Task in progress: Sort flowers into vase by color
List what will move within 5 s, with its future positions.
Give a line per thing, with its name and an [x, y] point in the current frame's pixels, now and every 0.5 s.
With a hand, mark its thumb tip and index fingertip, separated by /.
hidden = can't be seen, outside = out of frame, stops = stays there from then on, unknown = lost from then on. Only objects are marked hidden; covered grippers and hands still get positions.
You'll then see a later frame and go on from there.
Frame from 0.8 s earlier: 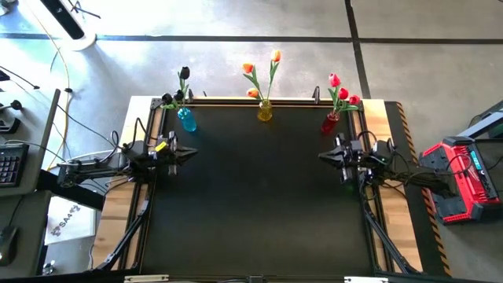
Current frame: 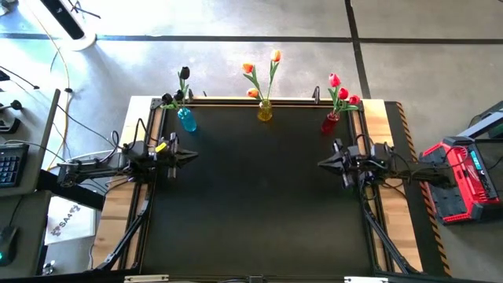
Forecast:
human hand: outside outside outside outside outside [0, 234]/[9, 223] [0, 239]/[10, 228] [0, 244]/[11, 233] stops

